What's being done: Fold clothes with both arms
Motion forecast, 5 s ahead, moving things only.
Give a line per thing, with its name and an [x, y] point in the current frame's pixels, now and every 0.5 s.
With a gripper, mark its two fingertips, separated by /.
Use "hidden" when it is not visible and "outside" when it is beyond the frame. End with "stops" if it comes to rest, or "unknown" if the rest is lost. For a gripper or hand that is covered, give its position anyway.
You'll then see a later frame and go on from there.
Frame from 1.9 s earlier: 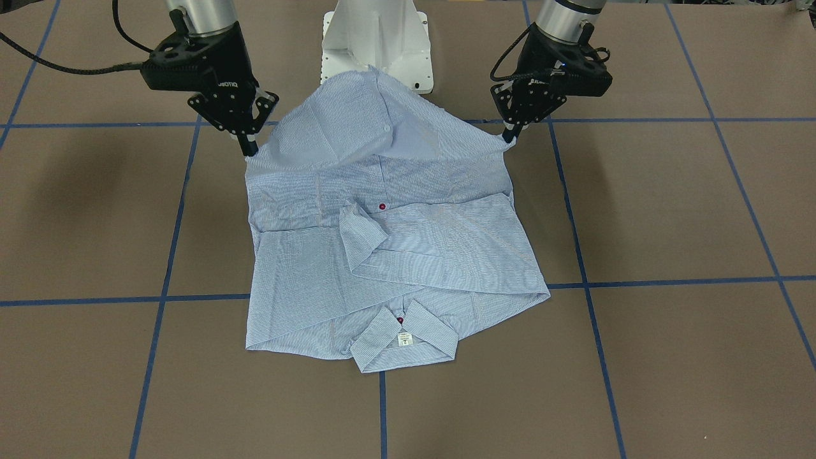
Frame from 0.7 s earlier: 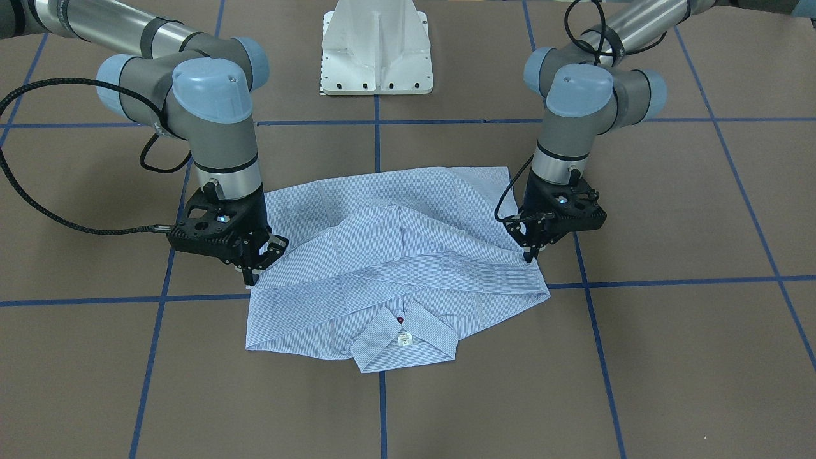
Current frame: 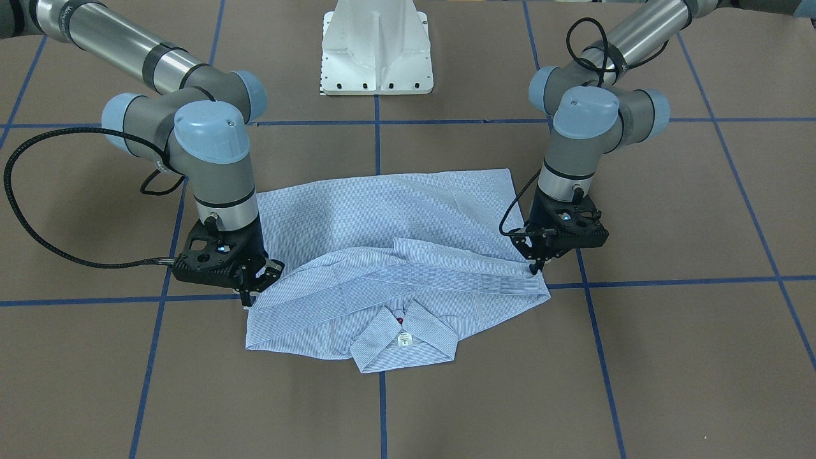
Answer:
robot's left gripper: [535, 272]/[534, 272] [539, 272]/[538, 272] [559, 263]/[527, 258] [564, 218]/[522, 209] [529, 187]/[493, 180] [515, 179]/[481, 173] [507, 182]/[486, 179] [497, 181]/[497, 181] stops
robot's right gripper: [249, 303]/[249, 303] [249, 303]/[249, 303] [265, 300]/[233, 297] [240, 288]/[185, 288] [231, 285]/[176, 285] stops

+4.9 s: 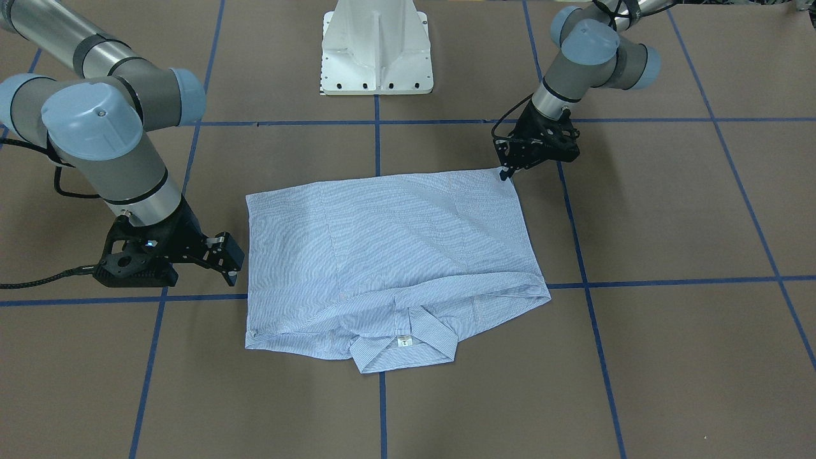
light blue striped shirt: [393, 263] [393, 263] [395, 263] [400, 265] [413, 274] [436, 291] [459, 308] [468, 314] stops
robot's left gripper: [503, 179]/[503, 179] [505, 181]/[505, 181] [506, 179]/[506, 179] [515, 186]/[515, 186] [551, 210]/[551, 210] [585, 277]/[585, 277] [616, 348]/[616, 348] [634, 381]/[619, 379] [664, 361]/[611, 350] [669, 351]/[616, 340] [668, 349]/[616, 338]
robot's right gripper: [232, 282]/[178, 282] [232, 282]/[178, 282] [232, 282]/[178, 282] [233, 282]/[179, 282] [235, 281]/[181, 281] [237, 280]/[184, 281] [237, 280]/[183, 281] [251, 276]/[198, 276] [326, 250]/[279, 243] [345, 236]/[307, 228] [346, 233]/[319, 227]

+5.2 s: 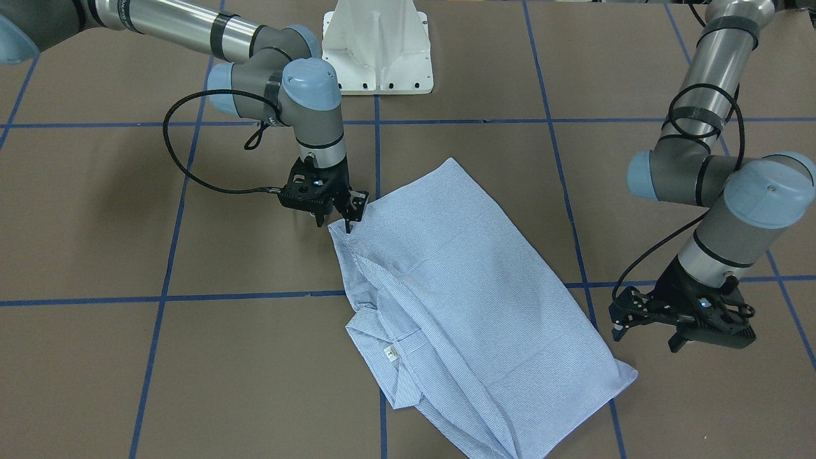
light blue striped shirt: [471, 315] [471, 315] [471, 315] [471, 315] [454, 299] [437, 283] [432, 277] stops
robot's left gripper: [668, 348]/[615, 338] [668, 348]/[615, 337] [669, 347]/[617, 336] [669, 347]/[617, 336] [664, 343]/[612, 332] [641, 327]/[591, 316] [568, 244]/[526, 230] [524, 176]/[487, 167] [508, 159]/[471, 157] [485, 142]/[449, 142] [467, 133]/[439, 134]
robot's right gripper: [348, 231]/[321, 226] [349, 231]/[325, 226] [346, 231]/[332, 228] [340, 229]/[339, 229] [331, 207]/[330, 206] [339, 159]/[338, 159] [340, 150]/[339, 150] stops

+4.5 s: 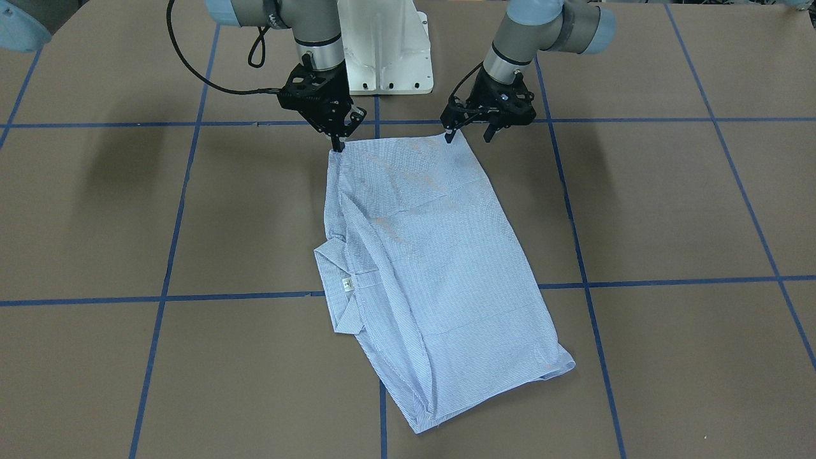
light blue striped shirt: [432, 277] [432, 277] [432, 277] [432, 277] [432, 277] [431, 272] [416, 241] [400, 210] [402, 216] [404, 222] [407, 234]
robot's left gripper: [483, 141]/[447, 141] [465, 133]/[440, 134] [466, 134]/[445, 135] [463, 135]/[449, 136] [456, 135]/[453, 135] [447, 127]/[447, 127] [439, 100]/[439, 100] [440, 55]/[440, 55] [449, 67]/[449, 67] [474, 129]/[474, 129] [491, 203]/[491, 203]
robot's right gripper: [339, 151]/[338, 151] [339, 152]/[338, 152] [339, 152]/[338, 151] [339, 152]/[338, 152] [339, 152]/[338, 152] [338, 151]/[337, 151] [328, 121]/[327, 121] [309, 69]/[308, 69] [316, 93]/[315, 92] [328, 156]/[326, 156] [340, 233]/[339, 233]

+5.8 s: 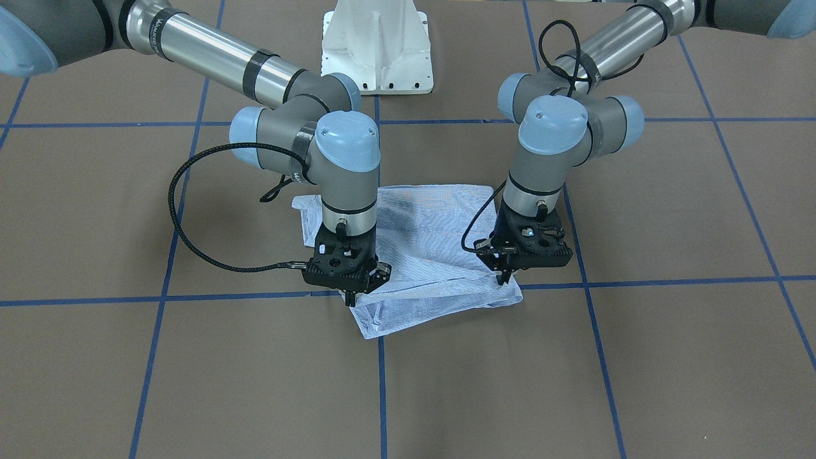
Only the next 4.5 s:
robot's left gripper: [501, 282]/[501, 282] [504, 289]/[502, 289] [557, 287]/[515, 280] [682, 271]/[621, 254] outside outside outside outside outside outside
robot's right gripper: [352, 303]/[350, 303] [363, 314]/[351, 313] [374, 319]/[327, 315] [239, 294]/[176, 297] [26, 234]/outside outside outside outside stops

